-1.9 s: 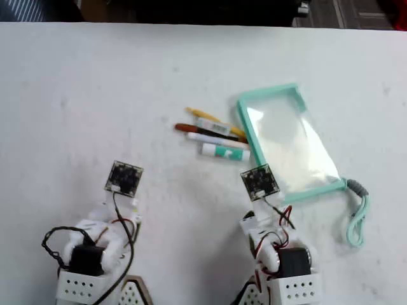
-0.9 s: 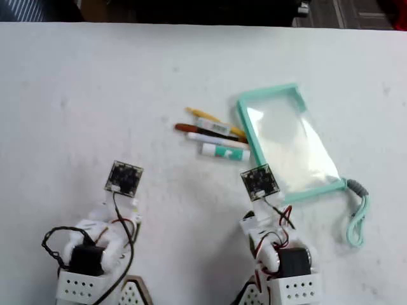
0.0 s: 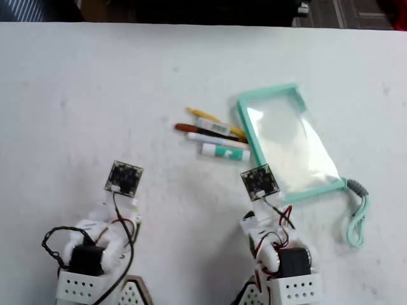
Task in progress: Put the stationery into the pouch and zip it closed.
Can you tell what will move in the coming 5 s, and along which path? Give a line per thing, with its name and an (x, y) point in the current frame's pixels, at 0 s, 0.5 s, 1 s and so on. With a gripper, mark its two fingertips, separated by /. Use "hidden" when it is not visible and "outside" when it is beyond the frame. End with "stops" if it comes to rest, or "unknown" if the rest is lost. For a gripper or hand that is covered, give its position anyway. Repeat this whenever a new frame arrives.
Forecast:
left gripper: (121, 194)/(125, 195) (121, 194)/(125, 195) (121, 187)/(125, 187) (120, 144)/(123, 146) (119, 131)/(121, 133) (126, 145)/(128, 146) (140, 152)/(142, 154) (151, 154)/(158, 160) (162, 156)/(175, 166) (173, 158)/(192, 173) (176, 159)/(196, 174)
right gripper: (261, 203)/(265, 202) (261, 203)/(265, 202) (262, 197)/(266, 196) (269, 178)/(273, 177) (271, 174)/(275, 173) (271, 174)/(274, 173) (270, 175)/(274, 173) (269, 176)/(282, 174) (269, 178)/(292, 175) (268, 179)/(302, 176) (286, 180)/(321, 179)

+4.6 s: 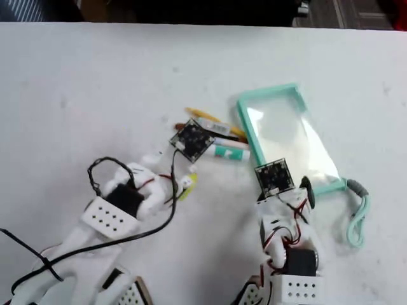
clear pouch with teal trim: (289, 143) (289, 143) (289, 143) (289, 143) (288, 142) (287, 141) (286, 140) (297, 131) (366, 156) (339, 166) (298, 156)
left gripper: (176, 159)/(196, 174) (176, 158)/(196, 174) (176, 158)/(196, 173) (176, 158)/(196, 173) (176, 158)/(196, 173) (176, 158)/(196, 173) (176, 158)/(196, 173) (176, 158)/(196, 173) (176, 159)/(196, 174) (172, 157)/(194, 173) (156, 148)/(180, 162)
right gripper: (268, 180)/(304, 176) (290, 180)/(326, 180) (312, 180)/(347, 183) (335, 180)/(369, 187) (341, 181)/(366, 188) (347, 182)/(363, 189) (353, 182)/(361, 190) (374, 148)/(382, 153) (384, 132)/(394, 136) (375, 120)/(387, 123) (342, 129)/(353, 130)

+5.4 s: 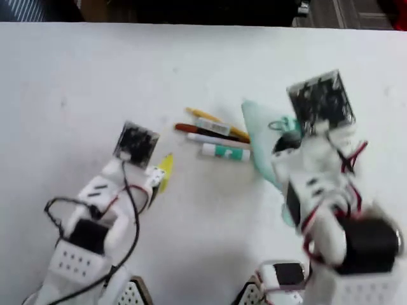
clear pouch with teal trim: (280, 159) (264, 166) (254, 172) (254, 179) (254, 187) (253, 194) (242, 196) (234, 196) (236, 196) (233, 188) (228, 192)
green and white glue stick: (226, 152) (223, 152) (222, 151) (221, 153) (218, 159) (216, 166) (214, 168) stops
left gripper: (144, 142)/(172, 153) (169, 162)/(196, 187) (189, 174)/(214, 207) (199, 170)/(222, 206) (205, 182)/(226, 218) (211, 194)/(231, 230) (201, 201)/(223, 240) (189, 193)/(212, 233) (203, 201)/(221, 241) (205, 197)/(222, 236) (196, 187)/(213, 230)
right gripper: (287, 133)/(298, 132) (262, 176)/(272, 168) (246, 205)/(252, 193) (244, 208)/(247, 196) (252, 208)/(257, 193) (259, 208)/(266, 189) (247, 208)/(253, 193) (230, 221)/(236, 207) (228, 219)/(232, 205) (219, 204)/(225, 189) (205, 196)/(212, 180)

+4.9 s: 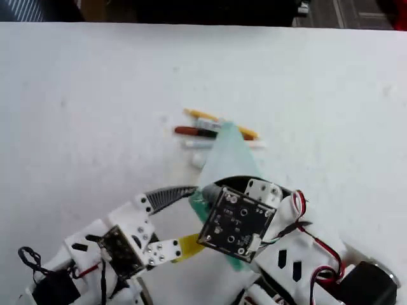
clear pouch with teal trim: (229, 190) (223, 198) (210, 218) (212, 202) (217, 193) (219, 187) (219, 186) (218, 189) (218, 191) (214, 200) (212, 207)
left gripper: (198, 187)/(215, 231) (186, 183)/(206, 223) (164, 199)/(191, 234) (151, 168)/(177, 204) (151, 154)/(176, 192) (155, 147)/(182, 184) (157, 150)/(186, 187) (157, 161)/(189, 198) (157, 171)/(192, 210) (172, 184)/(203, 224) (186, 192)/(211, 227)
right gripper: (207, 199)/(214, 183) (197, 186)/(203, 168) (177, 187)/(184, 173) (177, 183)/(185, 171) (183, 179)/(192, 166) (182, 172)/(192, 159) (189, 174)/(197, 161) (204, 184)/(208, 171) (220, 194)/(219, 181) (220, 203)/(218, 191) (219, 205)/(215, 193)

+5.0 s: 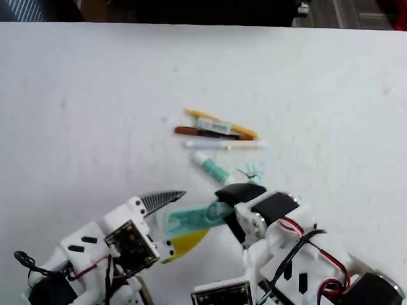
clear pouch with teal trim: (212, 207) (229, 163) (200, 148) (197, 151) (190, 152) (191, 153) (194, 158) (186, 149) (180, 162) (194, 171) (194, 185)
green and white glue stick: (214, 169) (222, 161) hidden hidden hidden hidden hidden hidden hidden hidden hidden
left gripper: (186, 192)/(211, 227) (205, 170)/(211, 187) (178, 150)/(188, 165) (178, 156)/(188, 163) (169, 158)/(179, 160) (170, 158)/(182, 164) (172, 158)/(192, 175) (162, 156)/(179, 159) (157, 166)/(168, 173) (175, 173)/(183, 179) (161, 167)/(193, 180)
right gripper: (219, 205)/(215, 193) (218, 189)/(219, 175) (205, 152)/(213, 139) (199, 147)/(209, 135) (199, 147)/(208, 136) (196, 165)/(204, 152) (195, 175)/(202, 161) (191, 175)/(196, 160) (196, 180)/(203, 165) (206, 168)/(213, 155) (197, 149)/(206, 138)

